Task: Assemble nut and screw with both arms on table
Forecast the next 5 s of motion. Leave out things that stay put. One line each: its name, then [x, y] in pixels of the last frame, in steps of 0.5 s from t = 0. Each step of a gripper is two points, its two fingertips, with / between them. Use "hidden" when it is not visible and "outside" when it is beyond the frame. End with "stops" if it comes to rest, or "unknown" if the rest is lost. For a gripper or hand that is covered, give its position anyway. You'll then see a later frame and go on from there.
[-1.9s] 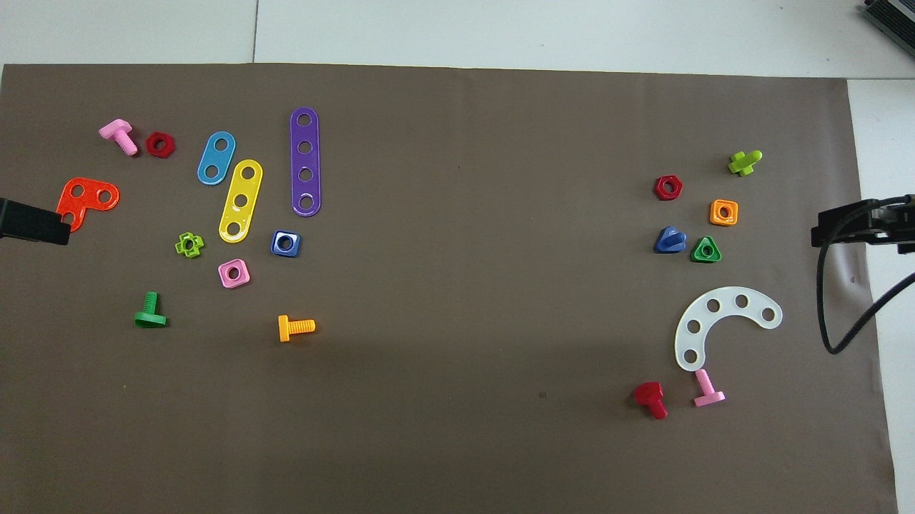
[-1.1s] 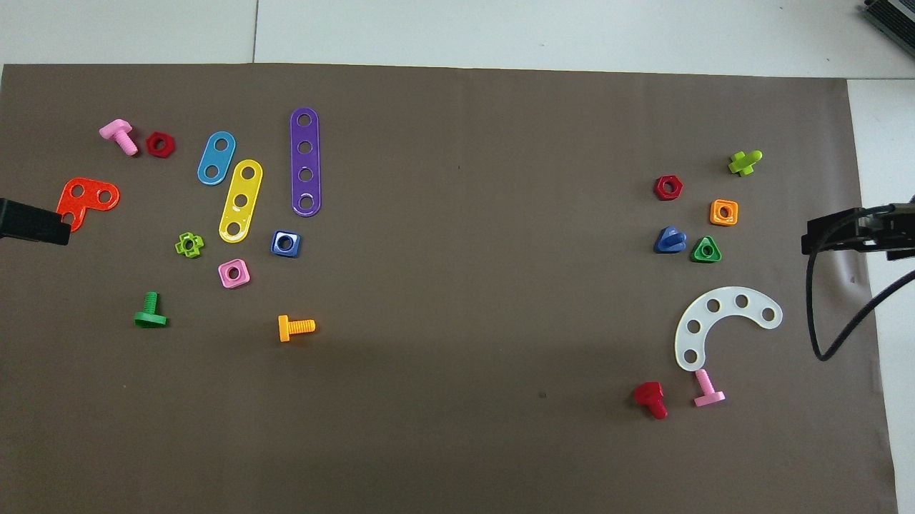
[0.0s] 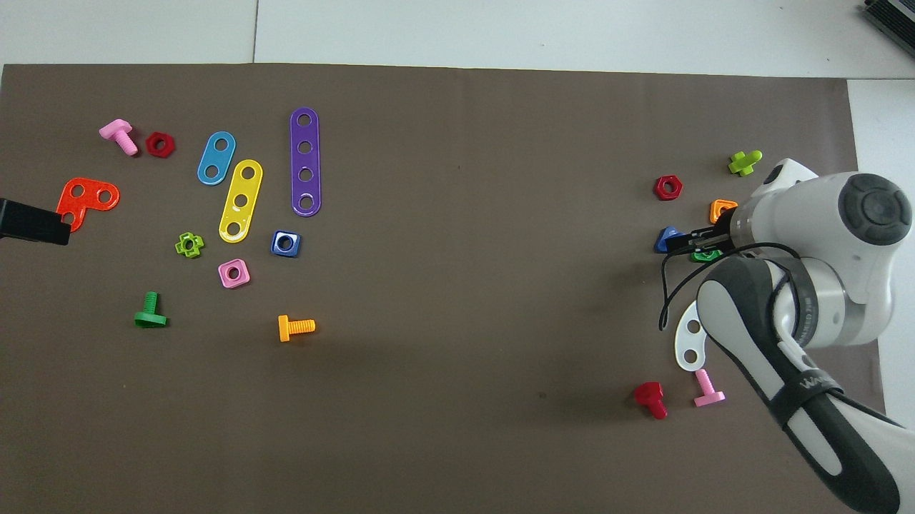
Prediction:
blue triangular-head screw: [671, 240] [671, 240] [671, 240] [672, 236] [672, 233] [671, 234] [671, 235] [671, 235] [665, 217] [564, 218] hidden
robot's right gripper: [727, 234]/[675, 244] [698, 239]/[656, 249] [690, 239]/[659, 247] [686, 238]/[660, 244] [687, 233]/[660, 239] [693, 232]/[656, 240] [690, 229]/[658, 236] [682, 231]/[664, 234] [682, 219]/[672, 221] [587, 197]/[575, 197] [461, 240]/[450, 240]

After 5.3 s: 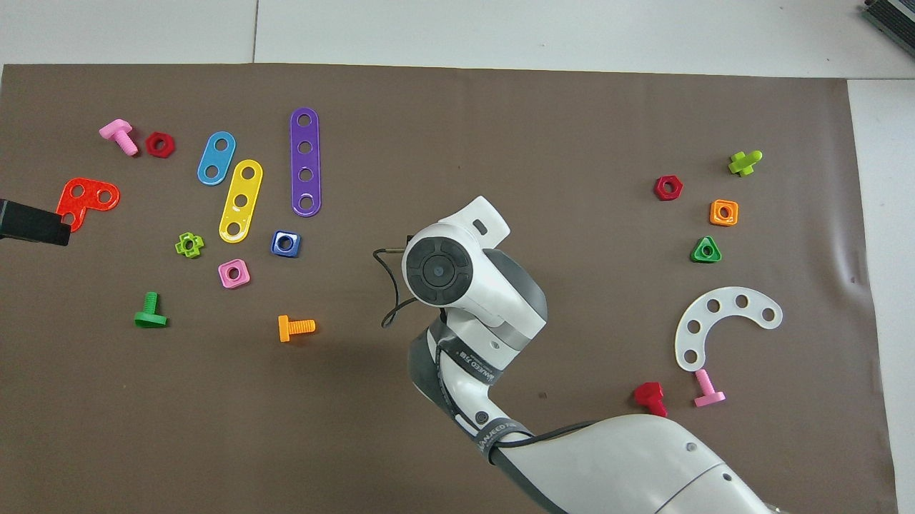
robot's left gripper: [56, 232]/outside [59, 238]/outside [63, 236]/outside [120, 217]/[41, 213] [231, 209]/[168, 206] [260, 216]/[204, 214] [289, 225]/[236, 222] [295, 227]/[245, 225] [299, 235]/[251, 232] [297, 237]/[255, 234] [289, 242]/[265, 240]
robot's right gripper: [456, 241]/[446, 240] [464, 244]/[450, 242] [513, 221]/[462, 212] [678, 181]/[619, 164] [850, 221]/[775, 202] [872, 245]/[793, 226] [865, 261]/[788, 246] stops

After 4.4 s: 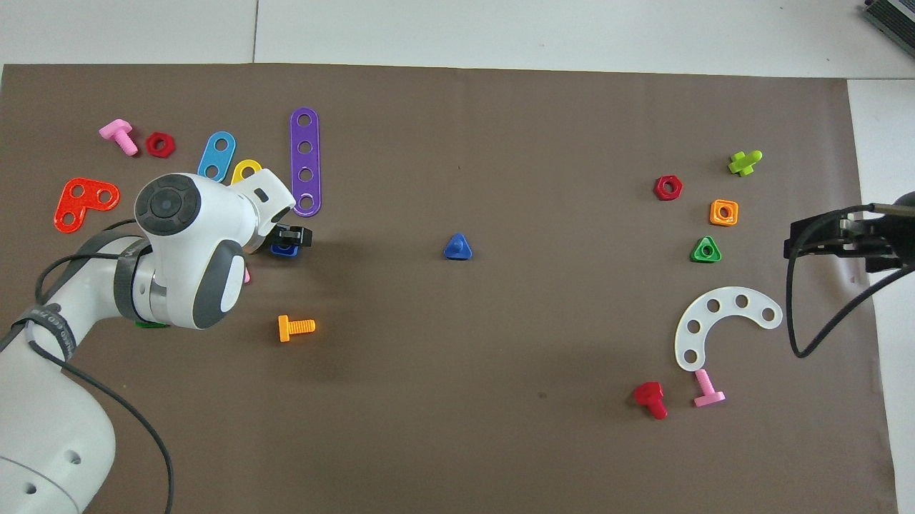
blue square nut: [286, 244] [279, 236] [279, 224] [314, 202] [385, 208] [427, 219] [446, 220] [457, 236] stops
robot's left gripper: [297, 236]/[255, 233] [289, 241]/[265, 240] [285, 215]/[260, 213] [327, 196]/[301, 193] [400, 204]/[374, 201] [439, 214]/[413, 212] [456, 210]/[431, 209] [465, 226]/[440, 224] [466, 230]/[441, 228] [465, 231]/[440, 229] [460, 236]/[435, 234]

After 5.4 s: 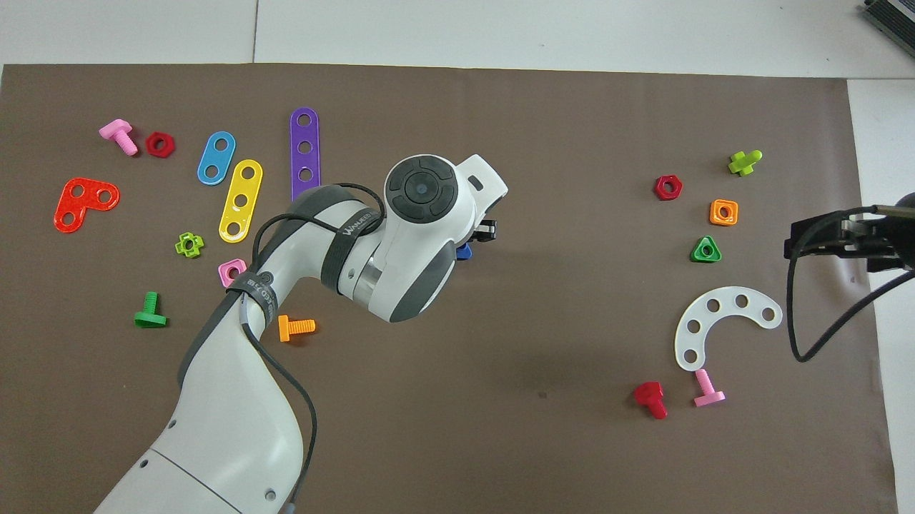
robot's left gripper: [466, 233]/[440, 231] [465, 234]/[441, 233] [468, 235]/[443, 233] [467, 235]/[442, 234] [475, 235]/[431, 232] [476, 232]/[425, 229] [428, 238]/[373, 234] [326, 229]/[267, 224] [218, 217]/[153, 213] [145, 210]/[70, 205] [73, 213]/outside

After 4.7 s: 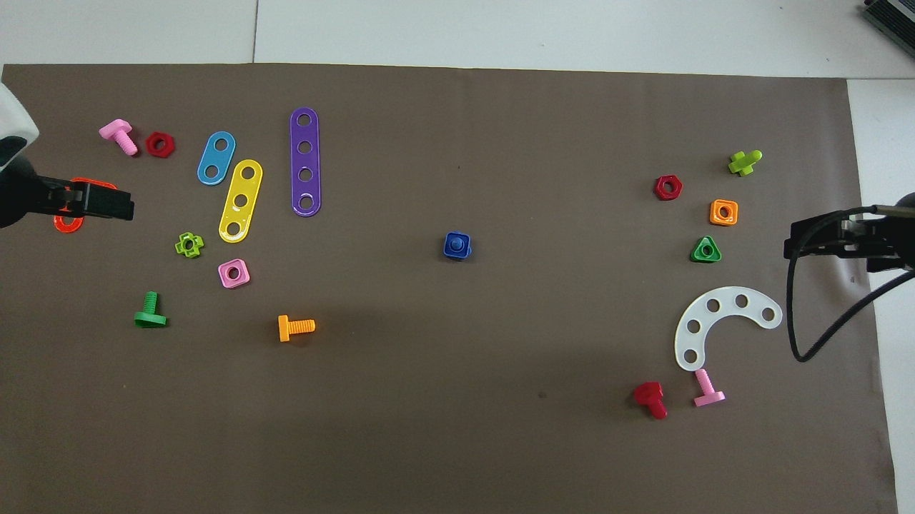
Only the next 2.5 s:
robot's left gripper: [123, 208]/[44, 202] [59, 213]/outside [61, 221]/outside [65, 224]/outside stops

